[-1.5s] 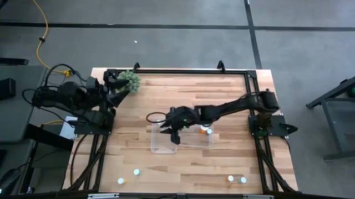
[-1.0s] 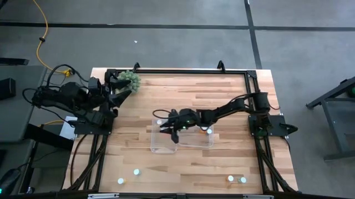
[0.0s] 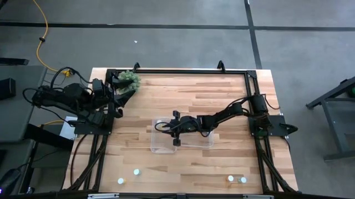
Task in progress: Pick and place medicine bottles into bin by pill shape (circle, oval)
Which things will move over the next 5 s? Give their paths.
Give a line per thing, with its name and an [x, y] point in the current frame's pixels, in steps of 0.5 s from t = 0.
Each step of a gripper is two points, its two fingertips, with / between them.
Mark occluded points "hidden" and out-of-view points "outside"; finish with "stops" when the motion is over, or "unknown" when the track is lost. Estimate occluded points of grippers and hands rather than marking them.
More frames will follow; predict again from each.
robot's left gripper: [134, 81]/[136, 90] [134, 81]/[136, 90] [134, 81]/[136, 90] [134, 81]/[136, 90] [135, 81]/[137, 91] [141, 90]/[142, 99] [134, 149]/[131, 159] [117, 182]/[112, 194] [122, 179]/[118, 192] [123, 176]/[119, 189] [121, 176]/[118, 186]
robot's right gripper: [162, 132]/[163, 128] [163, 131]/[163, 126] [163, 132]/[163, 125] [163, 125]/[163, 118] [188, 101]/[188, 93] [190, 102]/[191, 94] [189, 103]/[190, 95] [189, 102]/[191, 94] [190, 104]/[191, 96] stops

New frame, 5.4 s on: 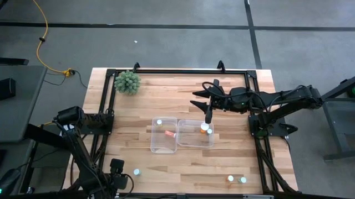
pale yellow medicine bottle: hidden hidden hidden hidden hidden [156, 119] [175, 106] [177, 109] hidden hidden hidden
robot's left gripper: [122, 176]/[119, 186] [122, 177]/[120, 184] [122, 178]/[120, 184] [122, 177]/[121, 182] [124, 158]/[122, 163] [156, 112]/[155, 117] [172, 103]/[172, 109] [174, 104]/[174, 109] [160, 114]/[160, 119] [159, 129]/[159, 133] [160, 131]/[160, 135]

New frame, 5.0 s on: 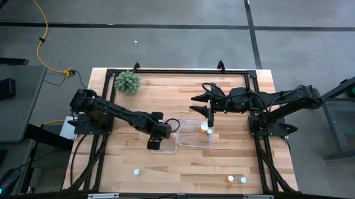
robot's left gripper: [160, 131]/[160, 135] [161, 129]/[160, 134] [161, 129]/[160, 135] [160, 130]/[159, 137] [152, 101]/[152, 109] [150, 104]/[150, 111] stops
robot's right gripper: [190, 107]/[191, 99] [190, 106]/[191, 99] [190, 106]/[191, 99] [190, 107]/[191, 99] [190, 107]/[191, 100] [190, 107]/[191, 100] [198, 137]/[197, 131] [215, 172]/[217, 167] [231, 190]/[235, 185] [230, 184]/[235, 179] [226, 181]/[232, 177]

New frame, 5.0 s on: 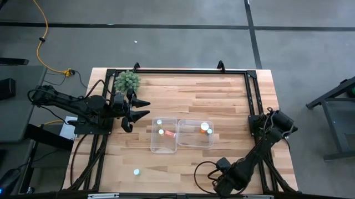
amber medicine bottle: hidden hidden hidden hidden hidden hidden [188, 144] [170, 134] [166, 131] hidden hidden
robot's left gripper: [150, 104]/[150, 111] [150, 104]/[150, 111] [150, 104]/[150, 111] [150, 104]/[150, 111] [150, 104]/[150, 111] [150, 104]/[150, 111] [150, 104]/[150, 111] [152, 107]/[152, 114] [150, 127]/[150, 127] [164, 127]/[164, 127] [165, 129]/[165, 129]
robot's right gripper: [226, 181]/[232, 177] [229, 181]/[235, 177] [226, 180]/[232, 176] [226, 183]/[232, 179] [227, 182]/[232, 178] [226, 176]/[228, 173] [185, 141]/[186, 137] [172, 137]/[171, 133] [171, 130]/[171, 126] [170, 128]/[169, 124] [169, 128]/[168, 124]

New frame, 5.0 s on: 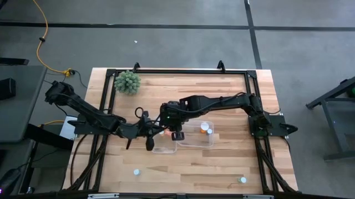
robot's left gripper: [165, 129]/[165, 129] [165, 129]/[165, 129] [162, 130]/[162, 130] [143, 112]/[143, 112] [141, 110]/[141, 110] [141, 111]/[141, 111] [141, 111]/[141, 111] [141, 111]/[141, 111] [142, 113]/[142, 113] [152, 117]/[152, 117] [158, 116]/[158, 116]
robot's right gripper: [169, 128]/[168, 124] [166, 129]/[166, 126] [165, 130]/[164, 126] [165, 141]/[165, 137] [165, 143]/[165, 140] [165, 143]/[165, 139] [166, 144]/[165, 137] [162, 137]/[161, 129] [187, 135]/[187, 127] [199, 121]/[201, 114] [200, 122]/[200, 114]

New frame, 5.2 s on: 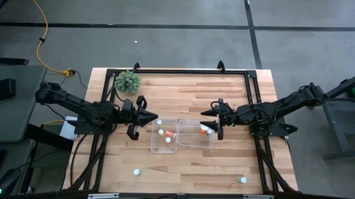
teal medicine bottle: [138, 172] [138, 172] [138, 172] hidden hidden hidden hidden hidden hidden [154, 143] hidden
robot's left gripper: [158, 117]/[158, 117] [159, 127]/[157, 133] [148, 145]/[141, 155] [140, 172]/[132, 180] [140, 170]/[134, 178] [140, 169]/[135, 177] [140, 167]/[135, 175] [139, 169]/[136, 173] [136, 167]/[133, 171] [157, 136]/[156, 141] [159, 142]/[157, 146]

